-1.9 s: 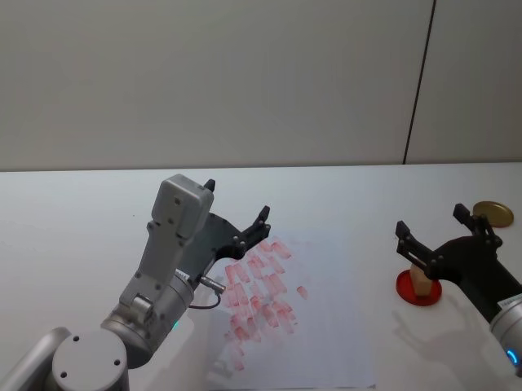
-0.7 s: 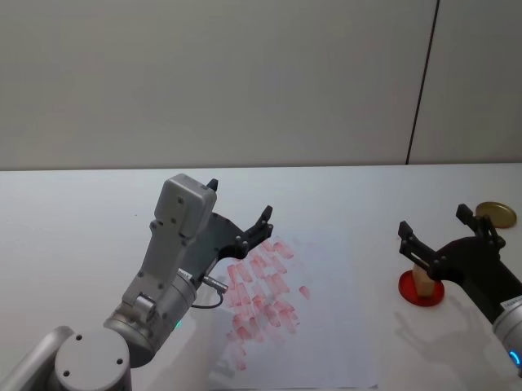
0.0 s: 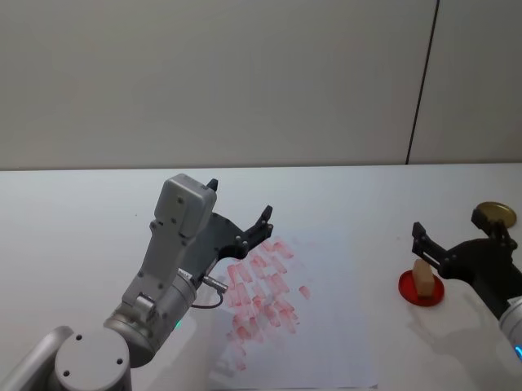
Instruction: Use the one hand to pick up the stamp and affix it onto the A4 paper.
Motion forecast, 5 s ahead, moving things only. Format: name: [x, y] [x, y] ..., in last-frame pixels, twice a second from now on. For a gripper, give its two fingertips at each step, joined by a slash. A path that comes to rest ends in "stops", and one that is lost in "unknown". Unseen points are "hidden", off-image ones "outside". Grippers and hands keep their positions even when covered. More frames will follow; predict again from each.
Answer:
tan stamp: [423, 278] [423, 278] [423, 278] [423, 278] [423, 278] [423, 278] [424, 275] [411, 254] [367, 239] [333, 246] [327, 237]
robot's right gripper: [414, 230]/[469, 217] [415, 238]/[470, 229] [403, 250]/[456, 244] [395, 260]/[447, 256] [397, 269]/[439, 265] [410, 274]/[428, 272] [415, 274]/[427, 273] [406, 248]/[418, 247] [358, 235]/[369, 233] [321, 248]/[332, 245] [321, 234]/[332, 231]

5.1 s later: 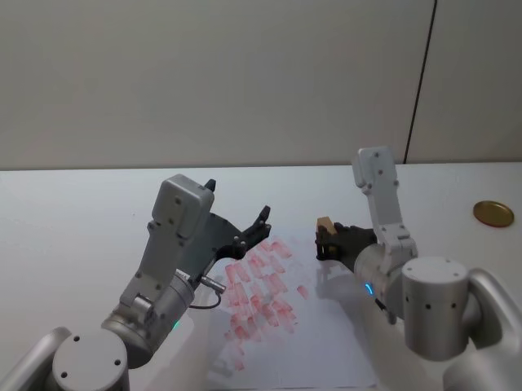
tan stamp: [327, 234] [325, 236] [323, 237] [325, 239] [325, 240] [326, 239] [337, 214] [353, 176] [379, 198] [403, 248] [416, 269]
robot's right gripper: [322, 231]/[332, 229] [320, 232]/[330, 230] [317, 237]/[327, 235] [317, 242]/[327, 240] [317, 246]/[327, 244] [319, 243]/[329, 242] [327, 209]/[337, 208] [346, 172]/[357, 170] [375, 199]/[387, 199] [397, 250]/[409, 250] [410, 273]/[422, 273]

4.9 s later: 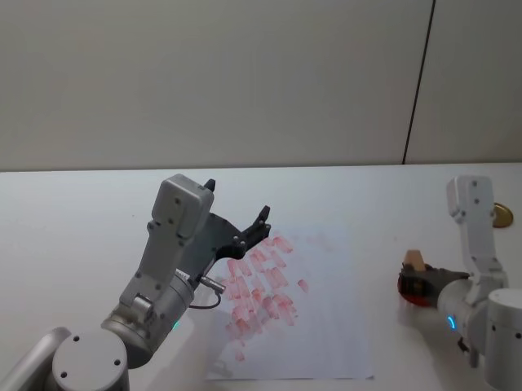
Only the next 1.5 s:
robot's right gripper: [408, 271]/[420, 270] [407, 274]/[435, 274] [402, 254]/[455, 252] [416, 230]/[474, 224]

